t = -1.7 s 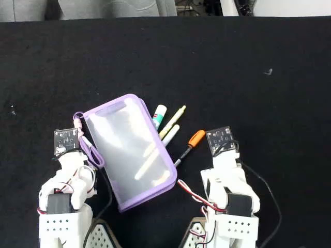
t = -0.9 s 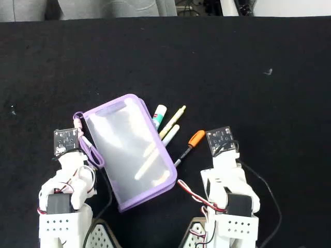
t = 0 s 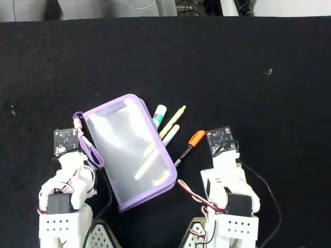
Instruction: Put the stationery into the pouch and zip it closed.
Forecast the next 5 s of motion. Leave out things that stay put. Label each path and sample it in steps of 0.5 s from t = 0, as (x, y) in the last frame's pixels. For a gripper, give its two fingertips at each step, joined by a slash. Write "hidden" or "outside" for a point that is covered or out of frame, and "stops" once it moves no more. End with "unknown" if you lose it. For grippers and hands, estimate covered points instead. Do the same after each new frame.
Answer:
left gripper: (70, 147)/(74, 147) (70, 147)/(74, 147) (70, 147)/(74, 147) (70, 147)/(74, 147) (70, 147)/(74, 147) (47, 161)/(50, 159) (7, 183)/(10, 180) outside outside outside outside
right gripper: (214, 146)/(218, 145) (213, 146)/(218, 145) (213, 146)/(217, 145) (213, 145)/(217, 144) (215, 146)/(219, 145) (215, 146)/(220, 145) (214, 144)/(219, 142) (178, 135)/(196, 122) (125, 118)/(141, 108) (81, 109)/(98, 101) (77, 119)/(95, 114)

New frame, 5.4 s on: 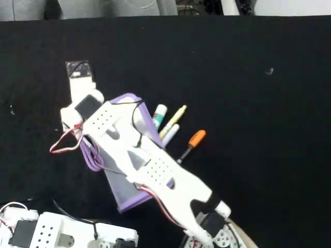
purple mesh zipper pouch: (129, 152) (129, 152) (132, 149) (122, 141) (111, 116) (111, 30) (139, 22) (175, 34) (220, 61) (221, 57) (251, 45)
right gripper: (74, 127)/(92, 124) (73, 131)/(82, 129) (81, 125)/(88, 124) (78, 109)/(85, 107) (83, 82)/(90, 79) (127, 22)/(137, 18) (172, 14)/(182, 10) (216, 19)/(226, 14) (236, 25)/(244, 22) (243, 20)/(251, 18) (282, 14)/(290, 12)

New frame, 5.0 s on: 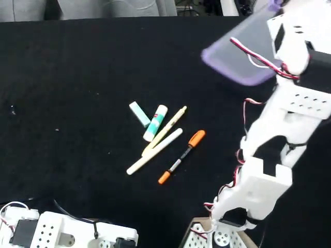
purple mesh zipper pouch: (251, 45) (250, 57) (248, 68) (239, 85) (230, 103) (221, 120) (219, 119) stops
left gripper: outside outside outside outside outside (46, 154)/(67, 154) (95, 146)/(119, 154) (144, 137)/(171, 154) (156, 131)/(179, 144) (159, 129)/(179, 140) (163, 130)/(182, 143)
right gripper: (282, 14)/(290, 12) (275, 32)/(283, 31) (269, 50)/(276, 49) (246, 82)/(253, 80) (223, 114)/(230, 111) (201, 146)/(206, 143) (196, 148)/(202, 144) (192, 150)/(197, 146) stops

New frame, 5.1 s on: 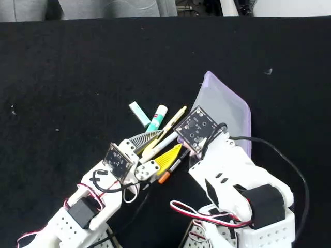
purple mesh zipper pouch: (217, 119) (217, 119) (219, 120) (219, 120) (219, 119) (220, 117) (225, 118) (227, 119) (218, 118) (213, 117) (216, 119)
left gripper: (163, 130)/(182, 144) (162, 128)/(180, 140) (165, 123)/(182, 136) (168, 124)/(185, 137) (169, 128)/(186, 141) (175, 129)/(189, 143) (182, 132)/(193, 145) (183, 136)/(193, 146) (169, 123)/(176, 129) (162, 116)/(168, 119) (168, 120)/(174, 123)
right gripper: (191, 150)/(197, 146) (191, 150)/(197, 146) (191, 150)/(197, 146) (191, 151)/(197, 146) (191, 151)/(197, 147) (192, 152)/(198, 148) (192, 152)/(198, 148) (193, 153)/(199, 149) (204, 152)/(209, 148) (228, 156)/(234, 151) (245, 167)/(250, 163)

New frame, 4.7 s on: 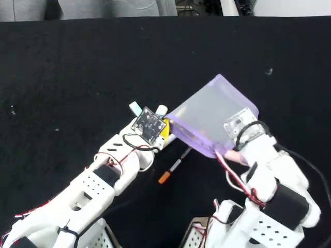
purple mesh zipper pouch: (213, 116) (218, 121) (222, 123) (222, 125) (223, 125) (228, 120) (239, 111) (243, 113) (194, 83) (171, 76) (147, 70)
left gripper: (162, 115)/(168, 118) (173, 123)/(178, 127) (178, 129)/(183, 134) (178, 131)/(192, 144) (181, 135)/(193, 149) (190, 127)/(201, 143) (201, 120)/(209, 131) (199, 111)/(206, 119) (162, 75)/(165, 79) (139, 70)/(143, 73) (116, 65)/(121, 68)
right gripper: (238, 160)/(244, 156) (249, 172)/(254, 168) (249, 173)/(254, 169) (240, 167)/(247, 163) (238, 163)/(245, 159) (238, 162)/(245, 158) (234, 159)/(253, 153) (234, 159)/(253, 153) (238, 154)/(260, 148) (239, 153)/(261, 148) (240, 152)/(262, 147)

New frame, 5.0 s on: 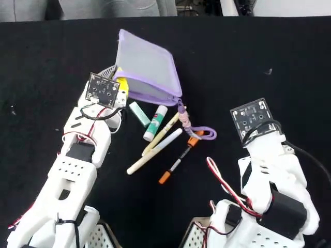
purple mesh zipper pouch: (147, 70) (118, 69) (89, 68) (59, 67) (59, 67) (59, 67) (61, 67) (96, 70) (100, 79) stops
orange-capped marker: (182, 157) (182, 157) (182, 157) (182, 157) (182, 157) (182, 157) (185, 160) (195, 134) (178, 96) (158, 72) (136, 69)
left gripper: (116, 65)/(121, 68) (86, 64)/(91, 66) (55, 62)/(62, 65) (25, 61)/(32, 63) (25, 61)/(32, 63) (25, 61)/(32, 63) (26, 60)/(33, 63) (60, 61)/(66, 63) (63, 70)/(70, 71) stops
right gripper: (240, 152)/(262, 147) (223, 145)/(245, 141) (207, 138)/(229, 134) (190, 130)/(212, 128) (189, 133)/(208, 138) (188, 137)/(206, 142) (190, 141)/(197, 143) (198, 111)/(205, 113) (176, 74)/(187, 73) (156, 53)/(170, 49) (134, 55)/(149, 52)

